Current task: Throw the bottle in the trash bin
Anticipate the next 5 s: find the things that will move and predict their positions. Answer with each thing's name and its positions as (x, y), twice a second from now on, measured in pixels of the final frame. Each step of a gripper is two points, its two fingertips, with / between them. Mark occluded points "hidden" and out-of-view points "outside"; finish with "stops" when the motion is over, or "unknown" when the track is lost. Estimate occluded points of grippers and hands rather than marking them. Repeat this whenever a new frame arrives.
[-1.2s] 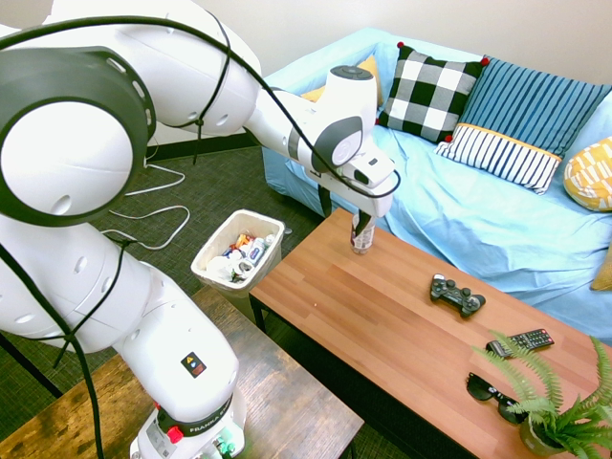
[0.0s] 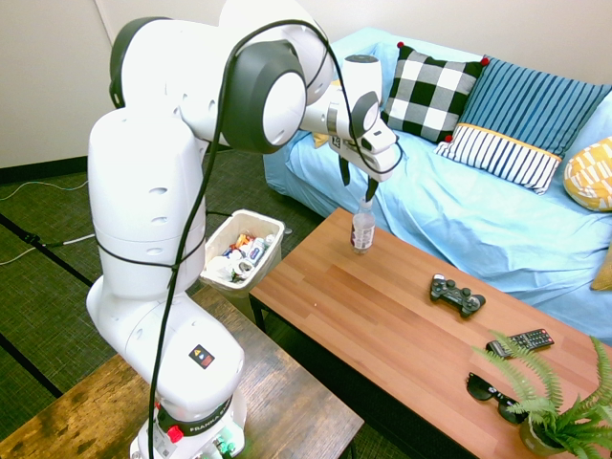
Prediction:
clear plastic bottle: (362, 229) (362, 229) (362, 229) (362, 228) (362, 228) (341, 202) (319, 177) (277, 184) (258, 203) (252, 210) (245, 210)
gripper: (369, 200)/(349, 185) (374, 209)/(356, 194) (376, 218)/(359, 203) (376, 219)/(359, 204) (372, 216)/(360, 205) (368, 211)/(362, 205) (326, 160)/(319, 156) (271, 169)/(263, 167) (251, 192)/(244, 191) (250, 197)/(242, 196) (247, 196)/(238, 195)

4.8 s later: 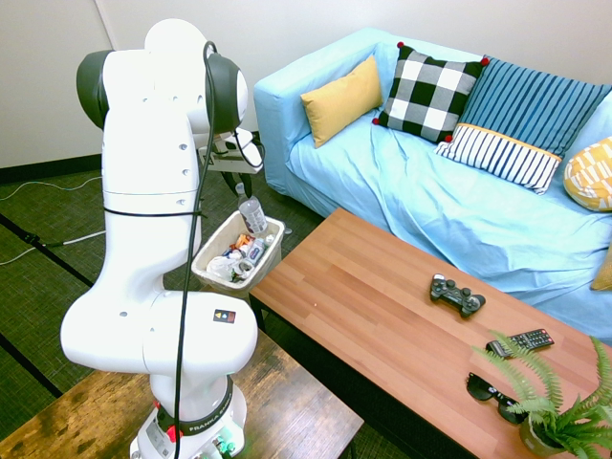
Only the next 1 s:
clear plastic bottle: (251, 210) (238, 209) (235, 209)

